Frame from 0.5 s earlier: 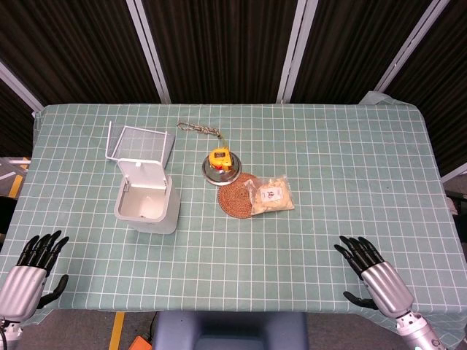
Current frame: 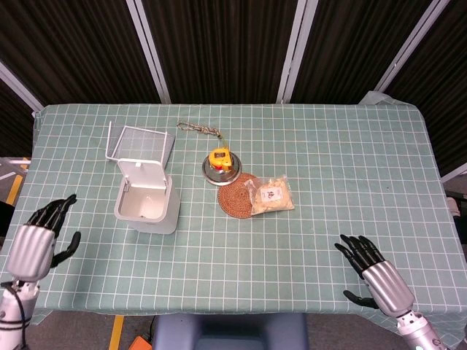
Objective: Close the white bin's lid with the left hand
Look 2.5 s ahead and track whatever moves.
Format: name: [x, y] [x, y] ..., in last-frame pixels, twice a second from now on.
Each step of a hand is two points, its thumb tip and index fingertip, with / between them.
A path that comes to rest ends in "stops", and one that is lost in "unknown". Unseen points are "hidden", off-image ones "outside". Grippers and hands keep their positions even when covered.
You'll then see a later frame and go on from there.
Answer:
left robot hand: [78, 233]/[75, 200] [134, 183]/[141, 158] [139, 182]/[150, 162] [131, 205]/[147, 194] [133, 217]/[150, 208] [100, 231]/[112, 210]

